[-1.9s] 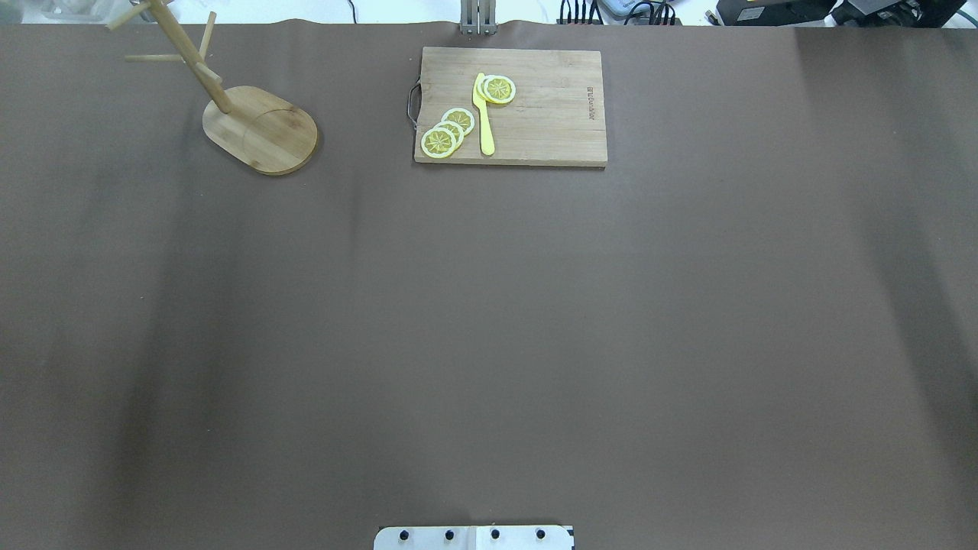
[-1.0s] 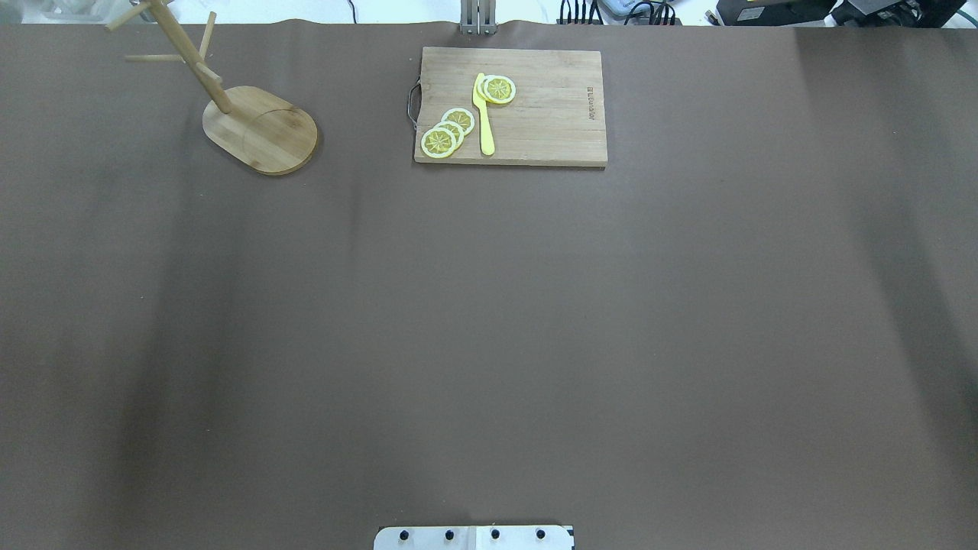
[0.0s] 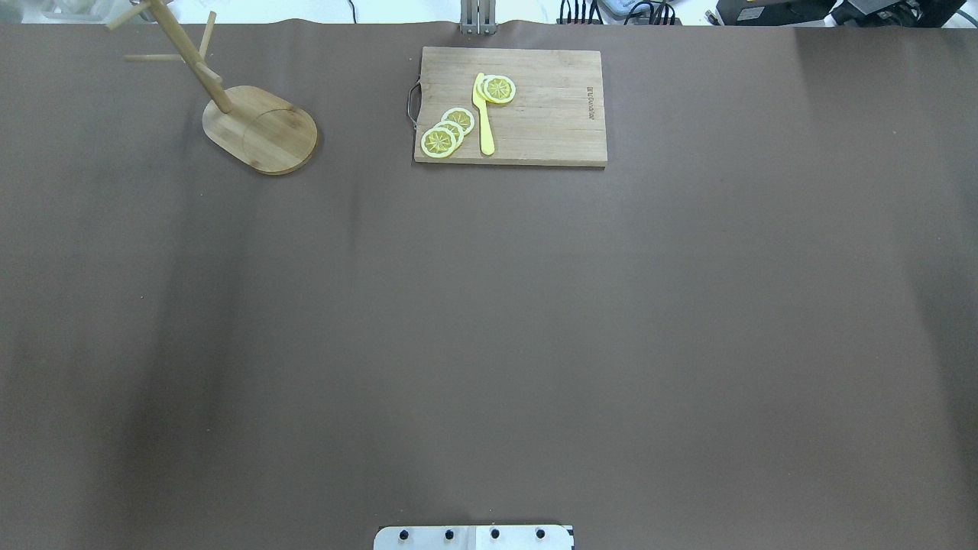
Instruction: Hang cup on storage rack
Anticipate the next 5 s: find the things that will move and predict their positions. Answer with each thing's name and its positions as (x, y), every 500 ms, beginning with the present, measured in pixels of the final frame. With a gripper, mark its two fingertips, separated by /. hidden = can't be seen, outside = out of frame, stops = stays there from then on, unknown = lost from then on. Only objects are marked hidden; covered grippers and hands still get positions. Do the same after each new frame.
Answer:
dark teal mug: hidden hidden hidden hidden hidden hidden hidden hidden hidden (941, 177) (776, 155)
robot's right gripper: outside outside outside outside outside outside outside outside outside outside (819, 145)/(821, 147)

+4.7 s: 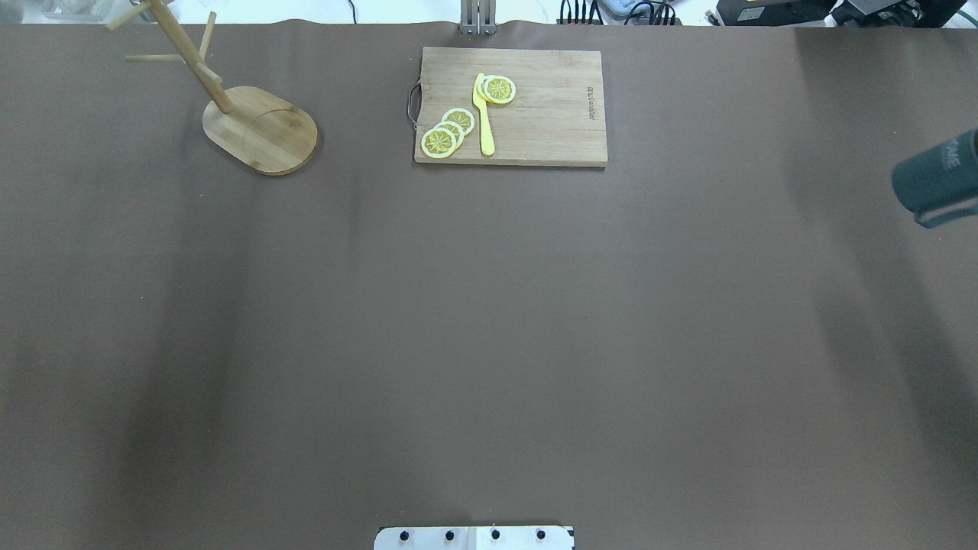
dark teal mug: (941, 177) (680, 143) (580, 197) (499, 262) (487, 268) (476, 272) stops
robot's left gripper: outside outside outside outside outside outside outside outside outside/(30, 150) (128, 173)/(181, 177) (309, 216)/(362, 233)
robot's right gripper: outside (715, 149)/(717, 151) (560, 237)/(561, 239) (527, 276)/(528, 278) (501, 276)/(502, 278) (493, 284)/(495, 287) (465, 252)/(493, 291) (487, 184)/(528, 235) (605, 123)/(649, 175) (726, 102)/(777, 148) (820, 102)/(877, 135)

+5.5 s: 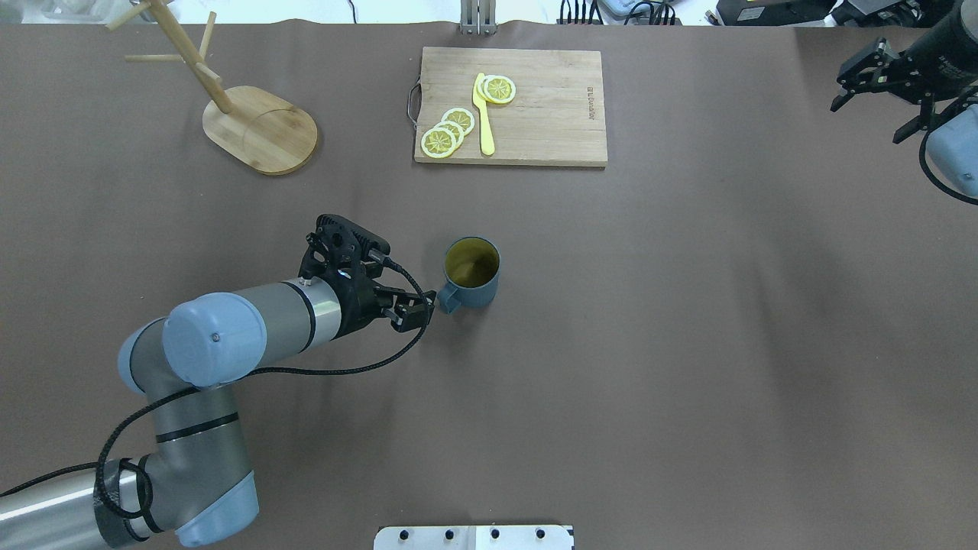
dark teal mug: (471, 273) (471, 273) (471, 273) (474, 273) (478, 272) (482, 267) (482, 246) (482, 221) (416, 170) (338, 113) (263, 59)
robot's left gripper: (382, 268)/(429, 295) (403, 289)/(448, 317) (420, 298)/(464, 326) (435, 300)/(468, 321) (451, 302)/(462, 309) (453, 296)/(464, 303) (460, 291)/(470, 297) (460, 261)/(470, 264) (393, 220)/(401, 218) (334, 173)/(335, 166) (236, 94)/(231, 82)
robot's right gripper: (836, 108)/(894, 136) (832, 106)/(891, 135) (831, 107)/(890, 135) (831, 106)/(889, 135) (830, 106)/(889, 135) (829, 105)/(887, 134) (828, 104)/(886, 134) (826, 102)/(885, 131) (826, 92)/(885, 121) (821, 83)/(881, 112) (815, 74)/(875, 103)

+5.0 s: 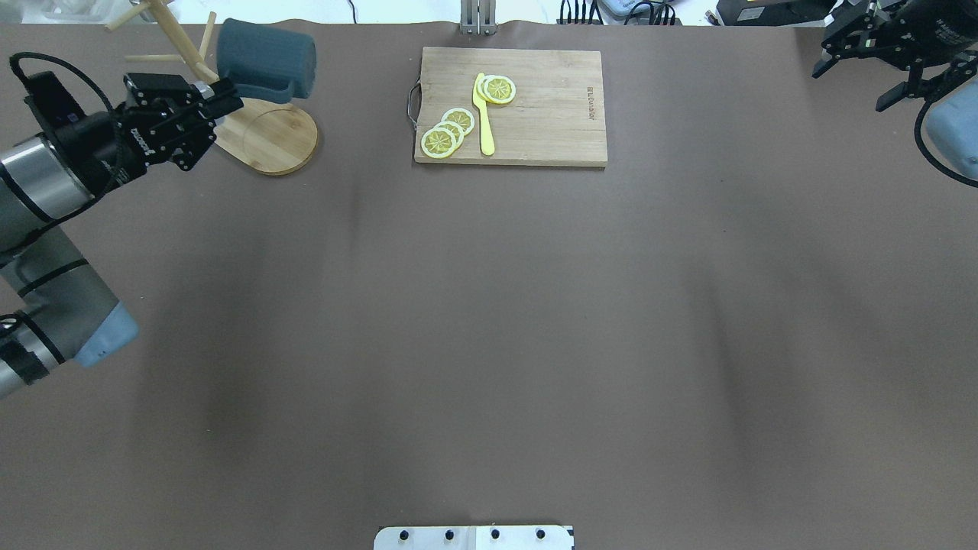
dark teal mug: (266, 61) (234, 30) (215, 15) (237, 9) (261, 5) (255, 3) (243, 0) (236, 0) stops
robot's left gripper: (242, 99)/(238, 88) (201, 55)/(192, 42) (194, 50)/(184, 36) (218, 32)/(209, 19) (240, 24)/(231, 10) (238, 20)/(229, 6) (221, 3)/outside (214, 3)/outside stops

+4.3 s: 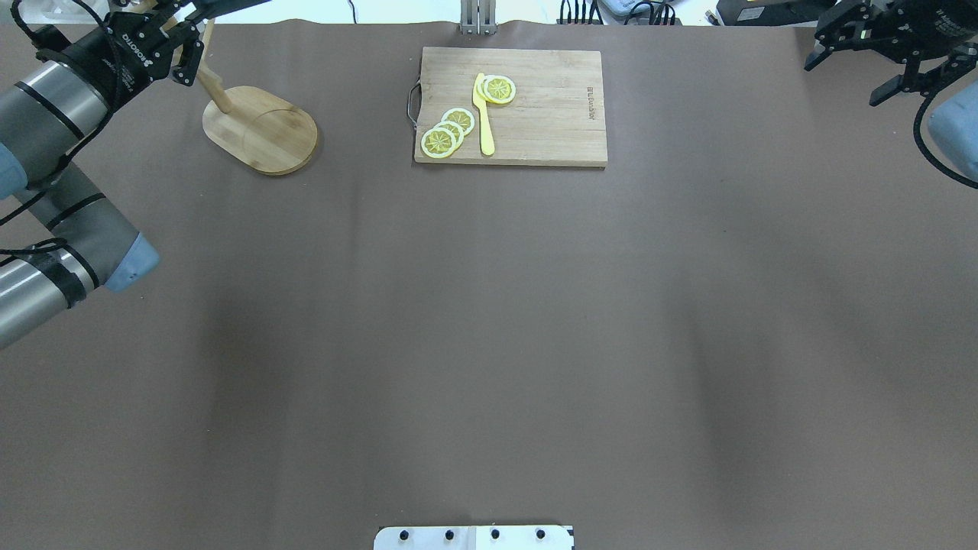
dark teal mug: (231, 0) (231, 0) (231, 1) (230, 2) (228, 2) (226, 3) (222, 4) (215, 5) (209, 7) stops
robot's left gripper: (211, 4)/outside (210, 5)/outside (209, 6)/outside (208, 9)/outside (207, 13)/outside (206, 11)/outside (196, 11)/outside (189, 17)/(179, 3) (190, 22)/(179, 8) (200, 51)/outside (162, 37)/outside

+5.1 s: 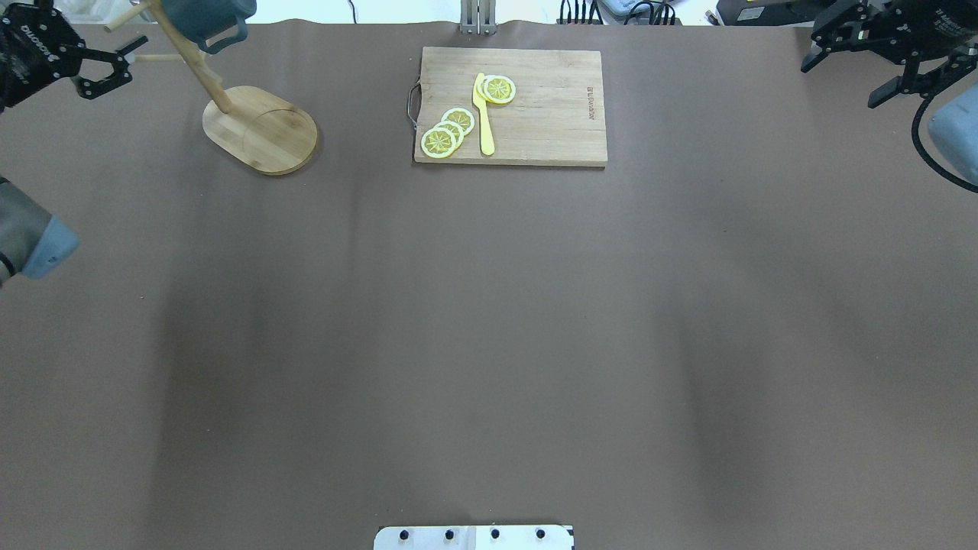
robot's left gripper: (140, 36)/outside outside outside outside outside outside outside outside outside stops
robot's right gripper: (803, 70)/(866, 101) (821, 72)/(885, 103) (879, 84)/(949, 105) outside outside outside outside outside outside outside outside

